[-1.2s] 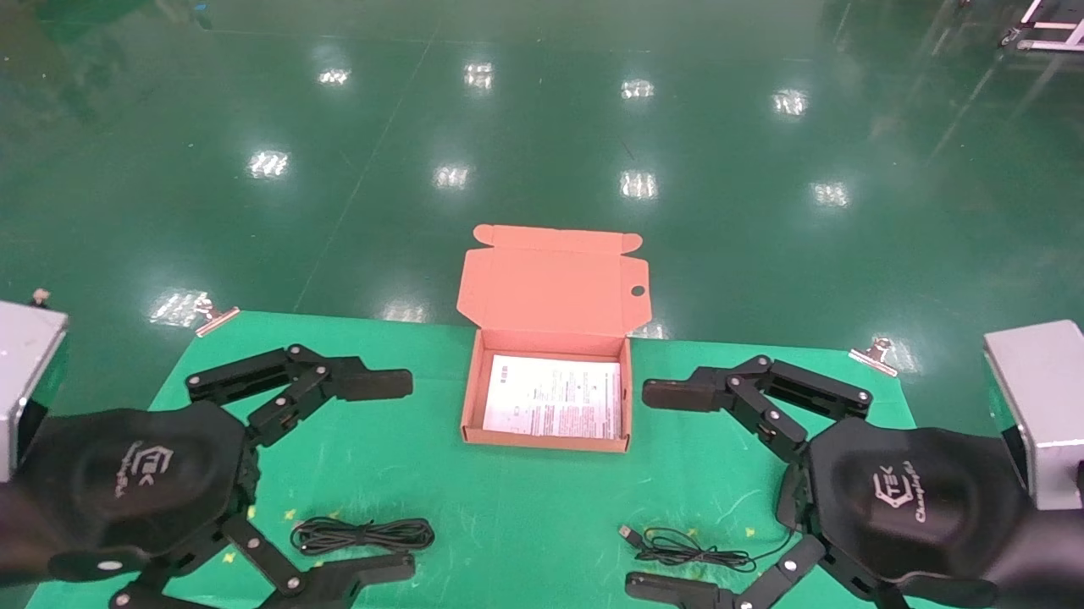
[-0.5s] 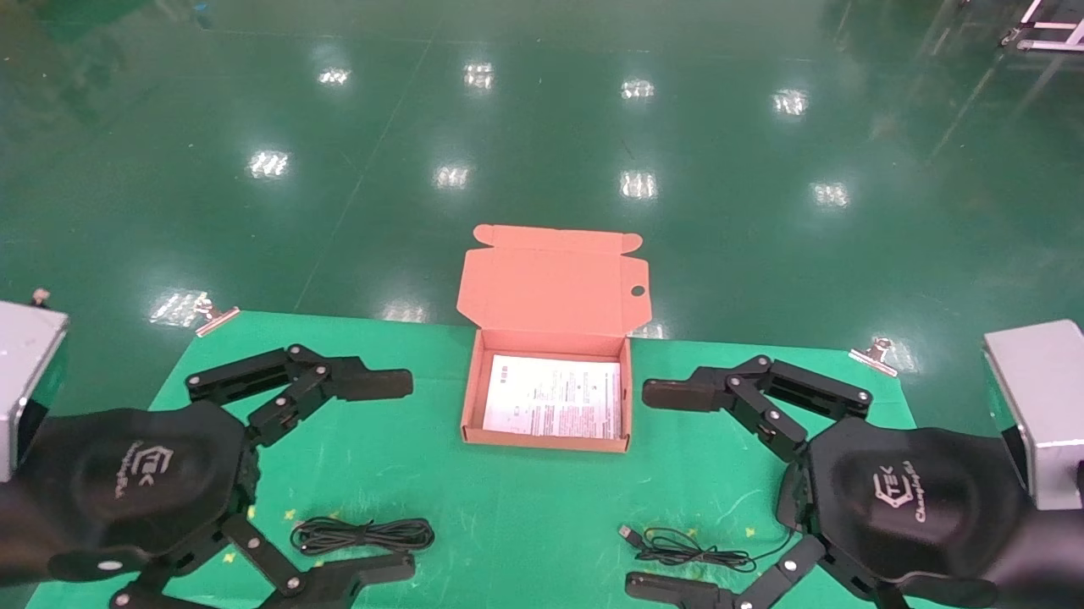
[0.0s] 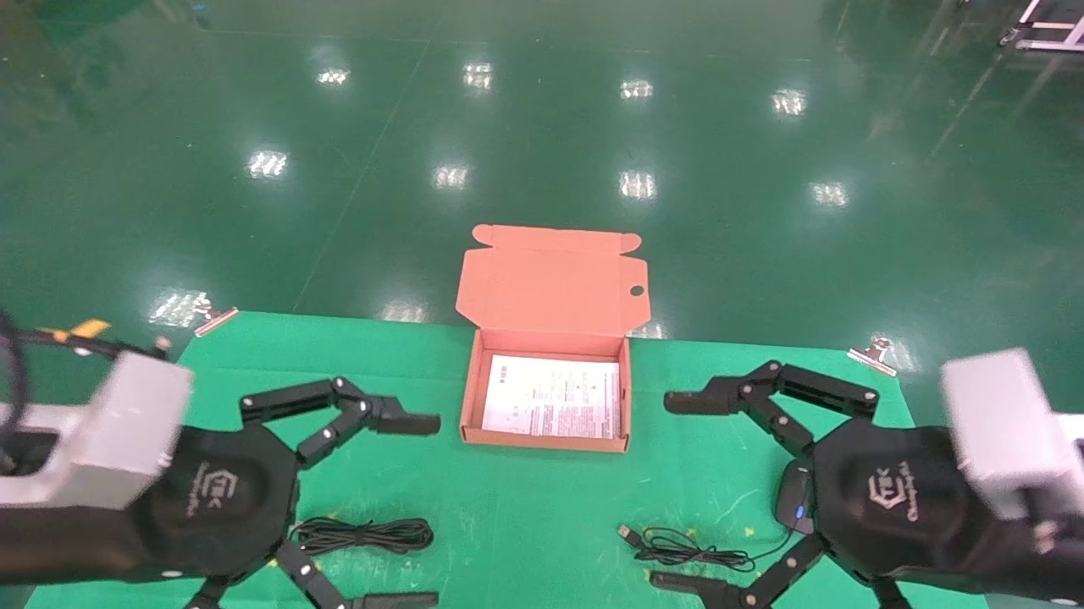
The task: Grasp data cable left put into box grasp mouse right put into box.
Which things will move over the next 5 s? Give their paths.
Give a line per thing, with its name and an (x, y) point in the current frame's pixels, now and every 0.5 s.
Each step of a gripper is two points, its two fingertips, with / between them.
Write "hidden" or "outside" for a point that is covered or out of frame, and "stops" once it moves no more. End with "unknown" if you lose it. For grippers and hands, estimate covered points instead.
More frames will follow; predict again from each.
coiled black data cable: (362, 535) (362, 535) (362, 535) (362, 535) (362, 535) (362, 535) (362, 535) (363, 536) (360, 509) (351, 436) (371, 313)
black wired mouse: (799, 497) (799, 497) (799, 497) (799, 497) (799, 497) (799, 497) (799, 497) (799, 497) (800, 487) (802, 462) (714, 349)
robot's left gripper: (424, 588)/(431, 450) (406, 581)/(424, 478) (372, 575)/(395, 494) (364, 586)/(377, 511) (365, 585)/(367, 516) (359, 581)/(361, 515) (362, 576)/(363, 518) (365, 565)/(366, 531) (367, 552)/(367, 541) (355, 464)/(355, 457) (376, 310)/(375, 303)
robot's right gripper: (676, 576)/(677, 443) (750, 584)/(716, 487) (775, 574)/(734, 498) (758, 594)/(730, 519) (737, 586)/(720, 515) (725, 586)/(709, 517) (723, 581)/(709, 521) (718, 568)/(709, 534) (714, 555)/(712, 545) (726, 454)/(726, 451) (692, 222)/(693, 219)

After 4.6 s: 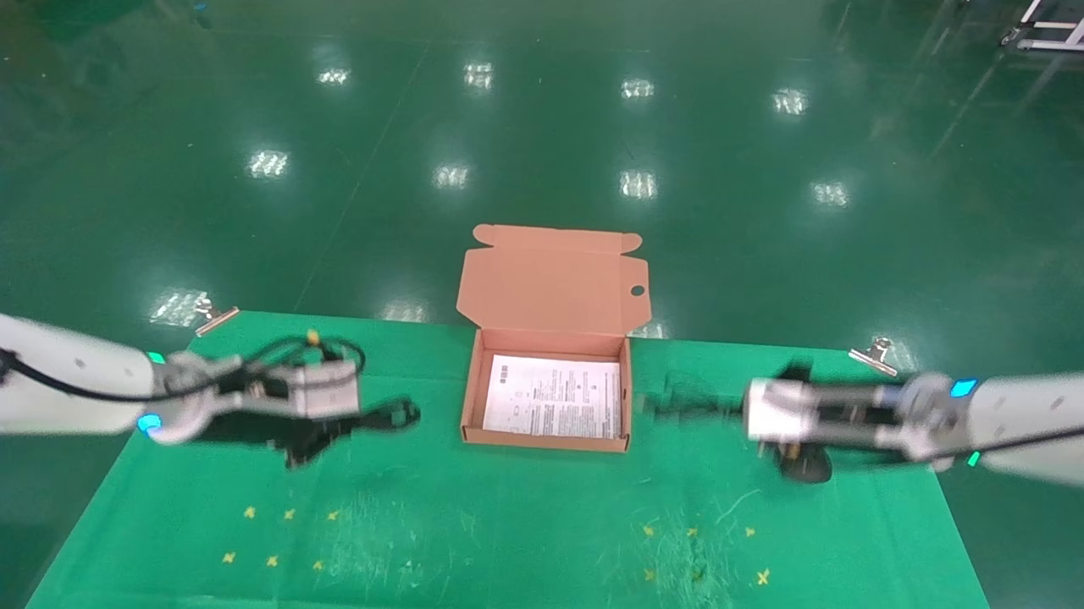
coiled black data cable: (349, 421) (376, 286) (391, 180) (358, 192) (328, 215) (298, 239) (316, 245) (334, 252) (448, 322) (540, 377) (540, 379)
black wired mouse: (803, 457) (692, 322) (600, 214) (580, 227) (543, 307) (506, 387) (518, 397) (530, 406) (527, 411) stops
robot's left gripper: (355, 433)/(355, 426) (382, 283)/(381, 275) (390, 197)/(389, 189) (345, 221)/(344, 214) (294, 252)/(293, 245) (288, 252)/(286, 245) (287, 253)/(286, 245) (335, 276)/(334, 268) (485, 339)/(485, 332) (538, 373)/(539, 367) (535, 367)/(536, 357)
robot's right gripper: (730, 412)/(730, 408) (670, 184)/(671, 180) (583, 100)/(583, 96) (548, 151)/(549, 147) (512, 253)/(512, 249) (505, 306)/(506, 303) (549, 358)/(549, 354) (568, 362)/(570, 355) (666, 324)/(673, 296) (724, 330)/(741, 274) (727, 331)/(748, 263)

